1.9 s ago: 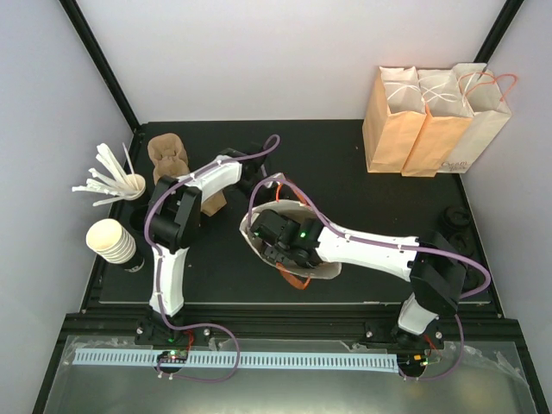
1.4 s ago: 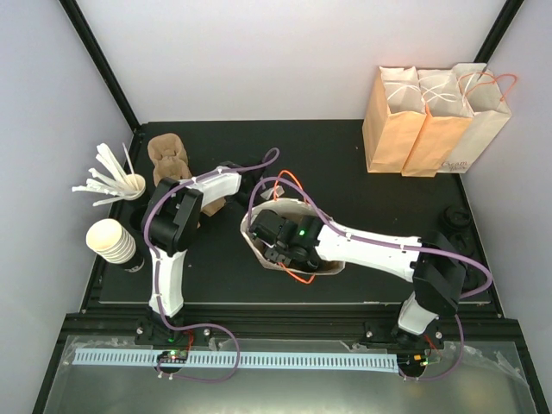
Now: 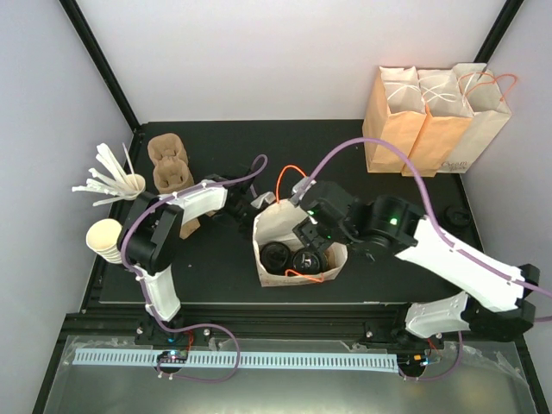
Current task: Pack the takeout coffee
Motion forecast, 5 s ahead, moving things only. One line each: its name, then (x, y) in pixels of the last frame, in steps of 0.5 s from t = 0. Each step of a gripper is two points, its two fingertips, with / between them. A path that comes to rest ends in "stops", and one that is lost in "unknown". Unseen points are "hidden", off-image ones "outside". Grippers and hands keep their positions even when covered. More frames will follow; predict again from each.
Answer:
printed paper bag with orange handles: (297, 241) (298, 243) (303, 252) (319, 241) (330, 233) (325, 228) (313, 230) (297, 260) (293, 261) (290, 256) (288, 250)
black lidded coffee cup: (275, 256) (276, 257) (292, 269) (312, 240) (327, 219) hidden hidden (285, 260) (283, 282) (278, 274) (280, 265)
black lidded coffee cup: (308, 262) (309, 263) (317, 262) (323, 228) (335, 212) hidden hidden hidden hidden hidden (306, 265)
brown cardboard cup carrier: (294, 257) (295, 258) (305, 263) (316, 235) (329, 221) (321, 221) (306, 230) (295, 260) (291, 273) (290, 273) hidden
left gripper: (260, 224)/(254, 229) (260, 225)/(254, 230) (269, 238)/(265, 244) (288, 246)/(284, 253) (286, 237)/(281, 246) (280, 204)/(275, 214) (277, 173)/(273, 183) (281, 188)/(276, 197) (275, 201)/(271, 210) (268, 197)/(266, 205) (272, 205)/(268, 209)
right gripper: (294, 229)/(312, 249) (311, 229)/(328, 252) (296, 211)/(312, 232) (273, 196)/(290, 214) (288, 184)/(305, 206) (292, 207)/(309, 228) (293, 242)/(310, 261) (299, 273)/(318, 292) (287, 276)/(307, 294) (278, 268)/(298, 286) (286, 249)/(306, 268)

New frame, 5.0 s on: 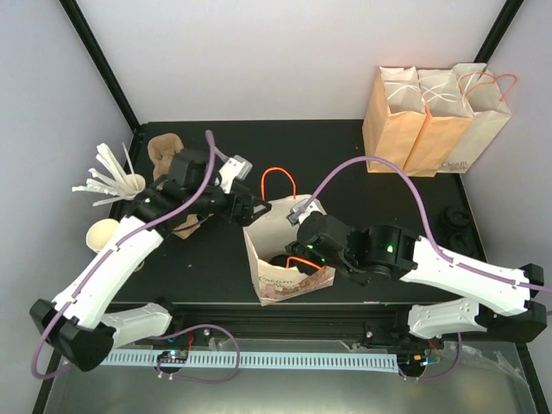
printed paper bag with orange handles: (288, 250) (288, 248) (297, 208) (302, 209) (307, 209) (310, 212) (304, 207) (301, 208) (307, 206) (308, 202) (302, 186)
black lidded coffee cup: (280, 265) (279, 263) (286, 225) (290, 224) (293, 224) (295, 226) (292, 223) (289, 221) (294, 217) (295, 213) (291, 206)
brown cardboard cup carrier: hidden hidden (292, 210) (296, 211) (301, 212) (304, 213) (299, 209) (298, 208) (302, 203) (302, 198) hidden
left gripper: (272, 205)/(268, 210) (269, 202)/(266, 206) (282, 169)/(279, 174) (288, 174)/(285, 178) (294, 179)/(291, 183) (297, 180)/(293, 185) (293, 175)/(290, 180) (293, 174)/(290, 178) (295, 169)/(292, 174) (296, 168)/(293, 172) (297, 197)/(294, 202)
right gripper: (286, 248)/(306, 267) (283, 239)/(303, 259) (279, 220)/(297, 243) (284, 220)/(300, 242) (289, 219)/(303, 241) (289, 221)/(302, 241) (285, 217)/(298, 236) (286, 214)/(300, 233) (289, 209)/(303, 228) (292, 203)/(305, 223) (297, 171)/(306, 193)

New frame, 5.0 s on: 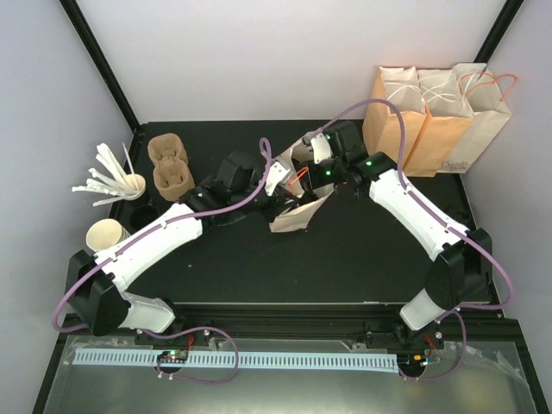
printed paper bag with orange handles: (302, 185) (305, 203) (306, 194) (305, 201) (297, 219) (293, 217) (296, 219) (299, 221) (303, 220) (303, 222) (297, 224)
black lidded coffee cup: (291, 205) (310, 197) (299, 201) (289, 215) hidden hidden hidden hidden hidden hidden hidden
brown cardboard cup carrier: hidden (308, 201) (305, 197) (301, 204) (295, 219) (293, 217) (295, 218) (297, 218) (299, 218) (299, 218) (300, 213)
left gripper: (298, 199)/(294, 204) (289, 182)/(286, 186) (286, 168)/(283, 173) (287, 171)/(283, 176) (281, 184)/(277, 188) (276, 185)/(272, 189) (277, 187)/(273, 191) (278, 188)/(274, 193) (279, 190)/(274, 194) (280, 189)/(276, 194) (285, 188)/(281, 193)
right gripper: (298, 169)/(306, 191) (290, 173)/(302, 196) (289, 192)/(303, 213) (277, 213)/(293, 233) (272, 233)/(290, 251) (269, 236)/(286, 252) (273, 234)/(291, 250) (278, 232)/(296, 249) (279, 231)/(297, 248) (278, 235)/(296, 250) (273, 230)/(290, 245)

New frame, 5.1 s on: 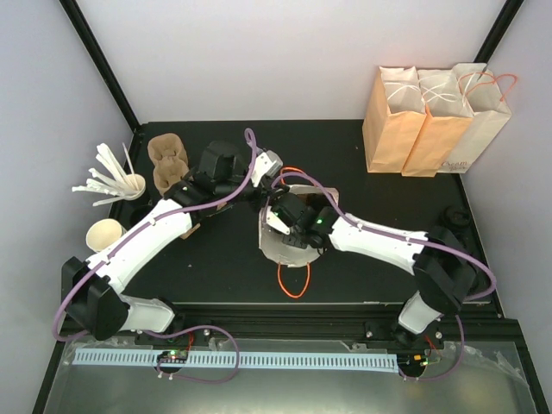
printed paper bag with orange handles: (296, 224) (296, 220) (291, 207) (279, 184) (271, 180) (263, 177) (258, 175) (260, 177) stops
black lidded coffee cup: hidden (275, 222) (281, 210) (297, 186) (309, 194) (320, 202) (329, 208) stops
black lidded coffee cup: (317, 205) hidden hidden hidden hidden hidden (265, 169) (266, 172) stops
brown cardboard cup carrier: (300, 212) hidden hidden (276, 187) (269, 184) (262, 181) (257, 179) (259, 182) stops
left gripper: (285, 188)/(282, 192) (286, 185)/(283, 189) (280, 177)/(277, 181) (261, 161)/(259, 165) (252, 159)/(250, 163) (243, 157)/(241, 161) (236, 156)/(234, 160) stops
right gripper: (273, 229)/(289, 244) (273, 216)/(288, 236) (287, 200)/(296, 219) (313, 180)/(318, 194) (325, 190)/(330, 202) (338, 199)/(342, 211) (343, 203)/(350, 215) (331, 197)/(345, 208) (320, 192)/(341, 202) (318, 194)/(340, 204) (316, 196)/(340, 206)

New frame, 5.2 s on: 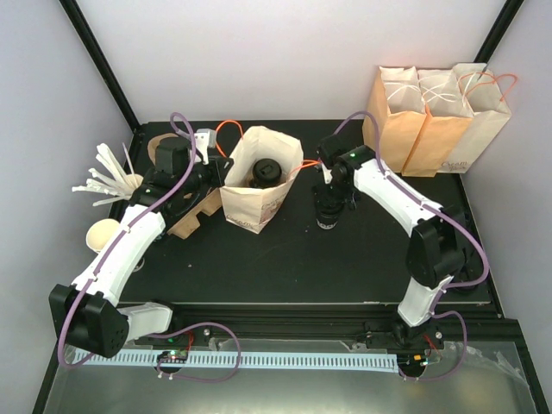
printed paper bag with orange handles: (260, 179) (270, 185) (280, 191) (291, 209) (295, 223) (295, 229) (296, 232) (298, 232) (302, 224) (308, 207) (316, 193)
black lidded coffee cup: (328, 209) (334, 154) (308, 180) hidden hidden hidden hidden hidden hidden hidden hidden
black lidded coffee cup: (266, 174) (280, 182) hidden (318, 212) (318, 214) (318, 218) (319, 220) (321, 221) (324, 218) hidden hidden
brown cardboard cup carrier: (259, 184) (269, 194) (277, 200) (290, 209) (299, 216) (300, 219) (302, 220) (302, 221) (305, 216) (308, 214) hidden
left gripper: (234, 160)/(232, 164) (245, 163)/(242, 167) (260, 167)/(258, 171) (275, 177)/(273, 182) (283, 186)/(280, 191) (286, 190)/(284, 195) (289, 193)/(287, 197) (291, 194)/(288, 198) (290, 179)/(284, 191) (281, 155)/(276, 165) (277, 148)/(274, 155)
right gripper: (316, 197)/(340, 207) (331, 146)/(341, 167) (304, 172)/(313, 198) (277, 228)/(295, 248) (273, 243)/(293, 260) (273, 244)/(294, 259) (274, 244)/(295, 258) (276, 243)/(296, 256) (279, 237)/(297, 250) (286, 222)/(303, 236) (296, 200)/(313, 212)

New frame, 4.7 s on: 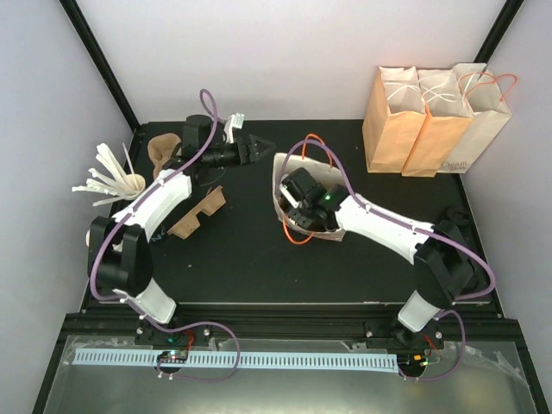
printed paper bag with orange handles: (310, 198) (320, 189) (321, 188) (321, 188) (321, 187) (321, 188) (321, 190) (317, 196) stops
left gripper: (276, 144)/(273, 150) (279, 151)/(275, 159) (284, 153)/(280, 160) (280, 157)/(276, 166) (277, 161)/(273, 170) (276, 161)/(273, 170) (277, 159)/(274, 166) (266, 157)/(264, 165) (224, 150)/(225, 162) (144, 158)/(149, 168) (115, 167)/(120, 175)
right gripper: (289, 214)/(306, 229) (303, 187)/(318, 199) (305, 182)/(321, 194) (303, 183)/(319, 194) (304, 181)/(321, 192) (303, 184)/(319, 195) (300, 185)/(316, 197) (299, 174)/(313, 191) (301, 157)/(314, 181) (306, 139)/(321, 165) (317, 119)/(330, 152)

